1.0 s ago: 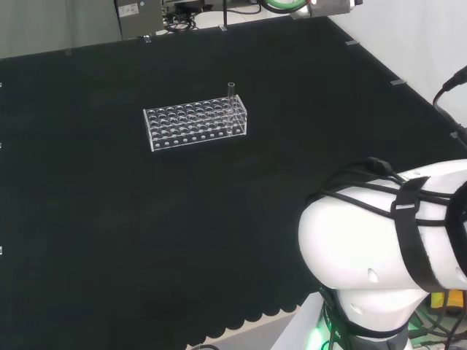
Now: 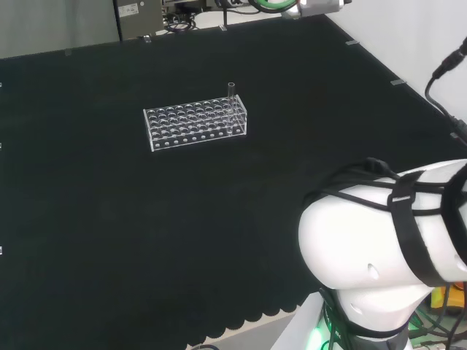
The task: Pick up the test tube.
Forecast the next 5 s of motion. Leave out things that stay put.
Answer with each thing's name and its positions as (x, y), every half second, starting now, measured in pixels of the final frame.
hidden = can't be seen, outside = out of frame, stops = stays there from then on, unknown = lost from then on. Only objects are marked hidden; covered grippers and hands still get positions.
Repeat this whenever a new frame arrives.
robot's hand: outside outside (206, 6) (213, 37) (218, 58) (223, 78) (225, 88) stops

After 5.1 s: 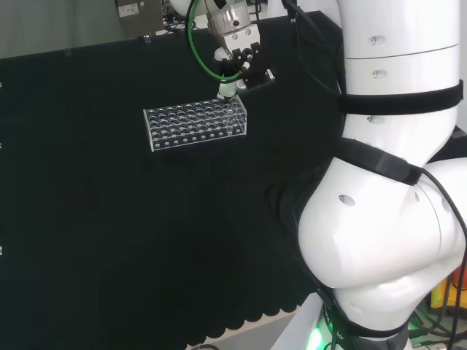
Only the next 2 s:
clear glass test tube: (231, 108) (231, 108) (229, 98) (236, 78) (238, 58)
robot's hand: (217, 91) (220, 90) (217, 76) (216, 56) (216, 33)

